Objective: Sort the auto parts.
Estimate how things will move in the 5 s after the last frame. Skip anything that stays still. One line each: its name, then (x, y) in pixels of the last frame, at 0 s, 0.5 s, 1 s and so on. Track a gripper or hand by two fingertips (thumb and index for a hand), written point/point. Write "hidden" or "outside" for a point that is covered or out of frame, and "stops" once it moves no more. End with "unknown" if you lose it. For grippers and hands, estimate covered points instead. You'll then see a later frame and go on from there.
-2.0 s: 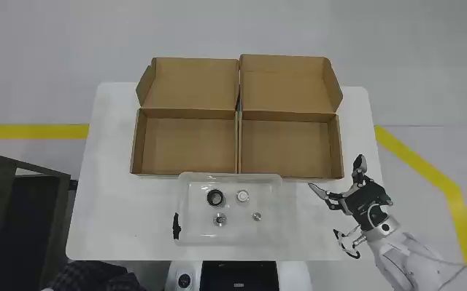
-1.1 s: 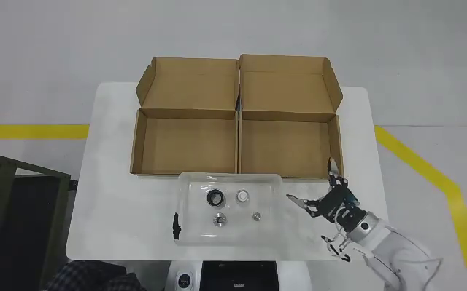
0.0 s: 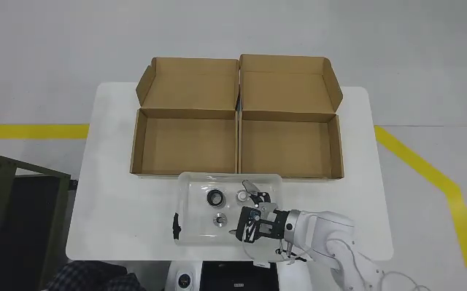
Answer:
white plastic bottle: (242, 196) (242, 196) (242, 196) (239, 197) (236, 198) (244, 181) (251, 166) (256, 158) (266, 140) (263, 135) (258, 135)
robot's right gripper: (230, 235)/(243, 184) (233, 230)/(244, 183) (233, 220)/(243, 183) (234, 204)/(238, 191) (230, 206)/(234, 190) (237, 189)/(243, 172) (243, 175)/(250, 157) (247, 164)/(255, 150) (257, 144)/(266, 133) (256, 138)/(264, 128) (252, 137)/(260, 128)

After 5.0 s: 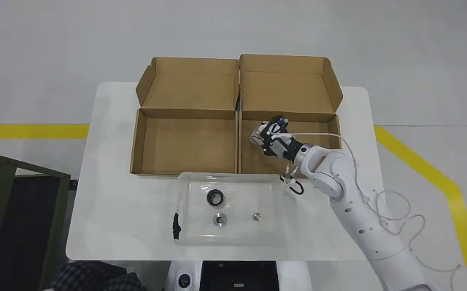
small yellowish part with metal top: (257, 217) (257, 217) (257, 217) hidden hidden (257, 217) (257, 217) (253, 214) (250, 211) (246, 204) (241, 184)
robot's right gripper: (252, 137)/(260, 128) (246, 147)/(266, 123) (247, 158)/(273, 118) (246, 209)/(260, 157) (252, 229)/(259, 178) (250, 236)/(253, 187) (255, 233)/(256, 191) (253, 224)/(253, 205) (248, 217)/(248, 211) (237, 206)/(238, 199) (235, 187)/(237, 179)

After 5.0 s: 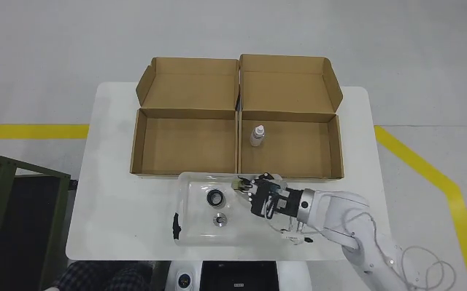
small yellowish part with metal top: (241, 186) (244, 166) (240, 164) (246, 162) (268, 152) hidden hidden hidden hidden (272, 145) (272, 145)
robot's right gripper: (235, 188)/(237, 181) (240, 169)/(244, 161) (236, 169)/(240, 160) (240, 167)/(244, 159) (261, 155)/(265, 149) (271, 147)/(274, 142) (270, 147)/(272, 142) (266, 151)/(272, 139) (266, 149)/(277, 129) (247, 175)/(257, 151) (220, 213)/(225, 186)

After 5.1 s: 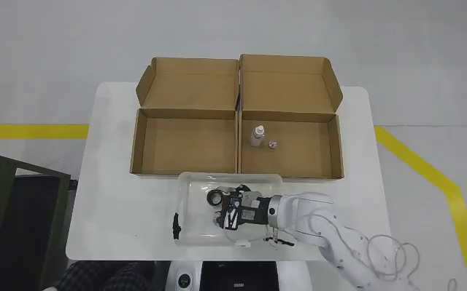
dark hollow cylinder: (215, 198) (215, 198) (215, 198) (214, 198) (211, 195) (216, 186) (221, 177) (227, 174) (226, 171) (217, 158) (213, 138)
robot's right gripper: (216, 215)/(220, 188) (213, 215)/(217, 184) (210, 213)/(215, 182) (208, 213)/(213, 186) (204, 209)/(207, 189) (202, 202)/(207, 179) (213, 191)/(220, 165) (219, 189)/(226, 162) (217, 186)/(224, 160) (207, 169)/(217, 148) (203, 147)/(214, 129)

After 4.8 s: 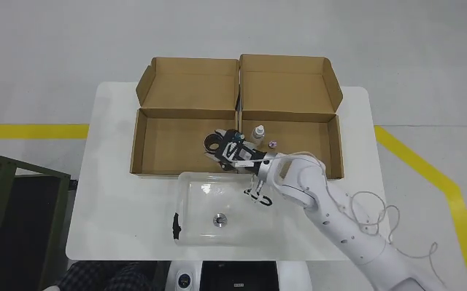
dark hollow cylinder: (214, 143) (212, 130) (215, 131) stops
human hand: outside (66, 289)/(99, 285) (73, 280)/(104, 279) (77, 279)/(107, 277) outside outside outside outside outside outside outside
robot's right gripper: (205, 154)/(215, 135) (204, 139)/(215, 122) (207, 135)/(217, 120) (207, 137)/(220, 120) (196, 145)/(215, 114) (188, 193)/(199, 152) (193, 231)/(197, 186) (211, 230)/(214, 190) (218, 234)/(219, 197) (216, 231)/(216, 206) (212, 225)/(212, 211)

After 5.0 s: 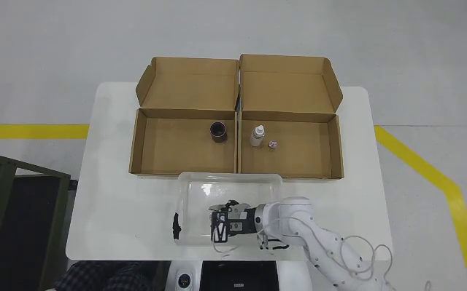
silver metal bushing: (217, 218) (207, 207) (207, 193) (214, 180) (215, 174) (209, 160) (207, 151) hidden hidden hidden hidden
robot's right gripper: (212, 225)/(212, 211) (201, 215)/(203, 198) (199, 202)/(204, 185) (206, 189)/(212, 172) (207, 182)/(213, 166) (199, 167)/(205, 152) (200, 156)/(205, 142) (202, 157)/(205, 144) (206, 156)/(208, 144) (206, 158)/(209, 143) (199, 154)/(203, 137)

